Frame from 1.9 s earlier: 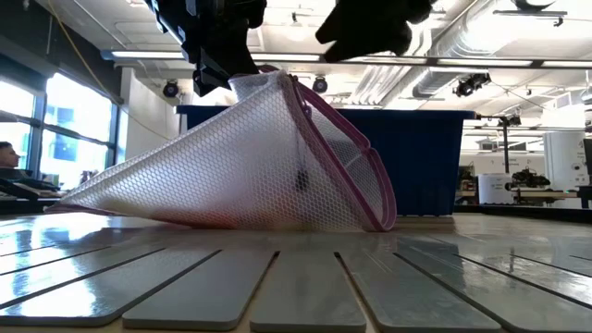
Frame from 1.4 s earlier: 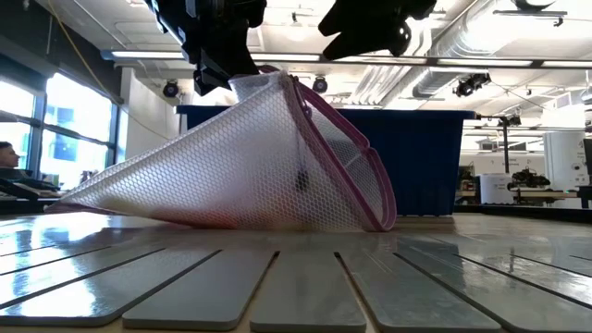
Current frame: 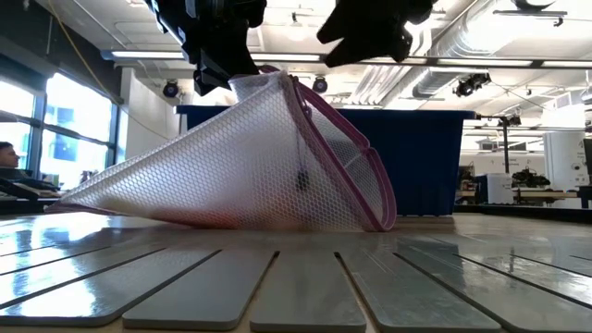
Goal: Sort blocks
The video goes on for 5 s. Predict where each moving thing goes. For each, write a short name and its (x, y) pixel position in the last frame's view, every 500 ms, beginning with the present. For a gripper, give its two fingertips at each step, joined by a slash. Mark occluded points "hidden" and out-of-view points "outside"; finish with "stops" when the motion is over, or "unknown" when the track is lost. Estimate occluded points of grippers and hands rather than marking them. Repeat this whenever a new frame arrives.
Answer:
robot's right gripper: (316, 62)/(322, 81) (327, 65)/(337, 81) (314, 35)/(320, 49) (314, 35)/(320, 49) (313, 35)/(320, 49) (313, 9)/(318, 22) outside (315, 9)/(322, 14) (317, 68)/(324, 70) (341, 141)/(342, 142) (341, 185)/(336, 185)

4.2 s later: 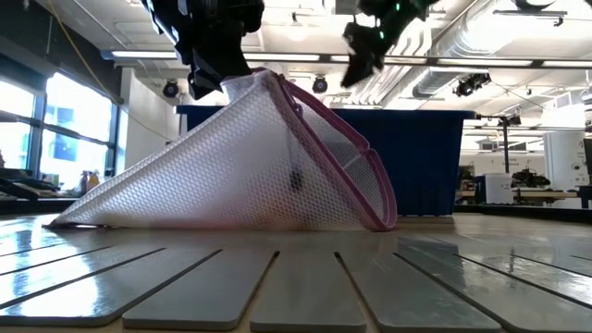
purple block: hidden hidden hidden hidden hidden hidden hidden hidden hidden (339, 115) (295, 190)
robot's left gripper: (260, 99)/(260, 99) (261, 100)/(261, 100) (261, 100)/(261, 100) (261, 100)/(261, 100) (261, 101)/(261, 101) (260, 102)/(260, 102) (260, 102)/(260, 102) (260, 103)/(260, 103) (261, 102)/(261, 102) (264, 99)/(264, 99) (268, 86)/(268, 86)
robot's right gripper: (335, 93)/(340, 94) (344, 166)/(342, 167) (343, 198)/(338, 196) (340, 210)/(335, 206) (341, 209)/(339, 207) (359, 187)/(357, 186) (376, 102)/(374, 101) outside outside/(406, 11) (350, 152)/(352, 155) (298, 131)/(317, 149)

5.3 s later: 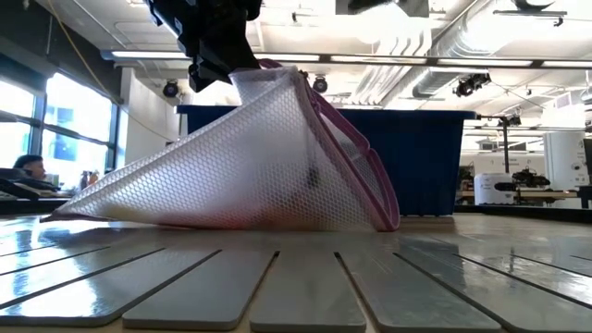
robot's left gripper: (268, 86)/(268, 86) (268, 87)/(268, 87) (267, 87)/(267, 87) (260, 94)/(260, 94) (263, 99)/(263, 99) stops
robot's right gripper: (341, 12)/(343, 38) (368, 31)/(381, 41) (354, 103)/(368, 107) (355, 145)/(369, 148) (361, 166)/(374, 167) (366, 174)/(379, 173) (367, 185)/(380, 184) (374, 199)/(378, 195) (379, 215)/(380, 211) (378, 204)/(383, 198) (354, 117)/(360, 113)

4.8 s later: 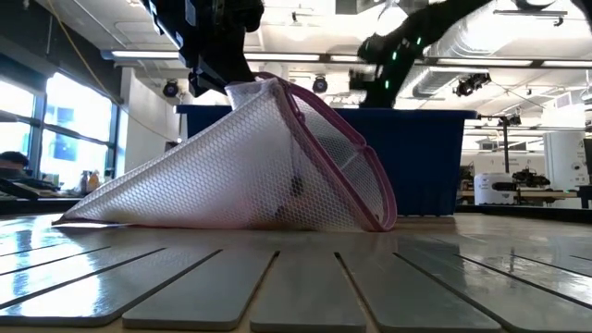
robot's right gripper: (359, 153)/(365, 149) (355, 75)/(363, 75) (367, 59)/(375, 66) (355, 42)/(363, 54) (345, 23)/(352, 37) (343, 19)/(350, 35) (346, 22)/(353, 38) (346, 24)/(354, 40) (344, 46)/(356, 59) stops

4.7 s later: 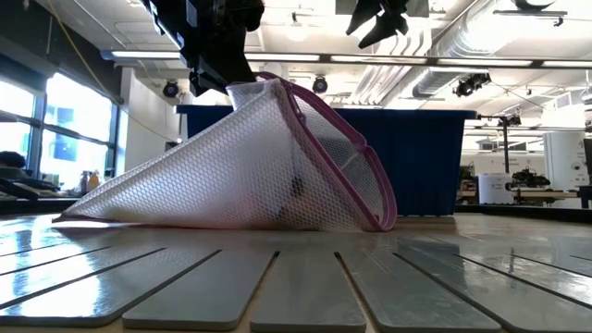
robot's right gripper: (344, 47)/(356, 59) (344, 47)/(356, 59) (344, 47)/(356, 59) (347, 50)/(354, 57) (352, 37)/(355, 42) outside/(399, 13) (432, 27)/(423, 50) (371, 11)/(371, 32) (356, 34)/(365, 39) (359, 91)/(376, 97) (349, 147)/(368, 153)

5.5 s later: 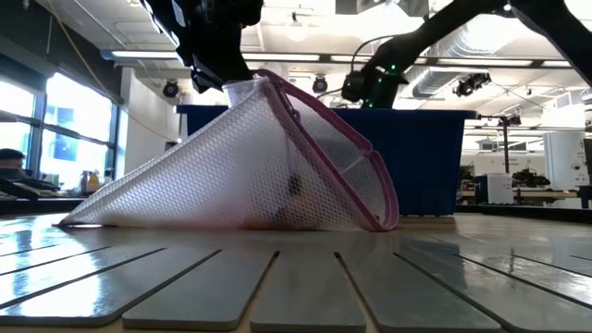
white mesh bag with pink zipper: (257, 167) (260, 171) (262, 172) (261, 173) (261, 173) (260, 172) (253, 167) (238, 162) (230, 159) stops
purple block: (297, 215) (297, 215) (297, 215) (297, 215) (297, 215) (300, 214) (325, 208) (347, 205) (342, 206) (330, 206) (330, 206)
yellow block: hidden hidden hidden hidden (381, 97) hidden hidden (290, 100) (288, 139) (285, 191) (285, 191)
robot's left gripper: (261, 99)/(261, 99) (267, 106)/(267, 106) (266, 108)/(266, 108) (263, 110)/(263, 110) (262, 112)/(262, 112) (260, 107)/(260, 107) (259, 105)/(259, 105) (244, 91)/(244, 91) (226, 84)/(226, 84) (232, 87)/(232, 87) (237, 82)/(237, 82)
robot's right gripper: (349, 170)/(365, 176) (367, 191)/(383, 191) (366, 214)/(380, 213) (377, 211)/(381, 210) (364, 114)/(368, 116) outside outside (255, 21)/(257, 27) (245, 169)/(243, 159) (278, 64)/(275, 64) (367, 32)/(365, 40)

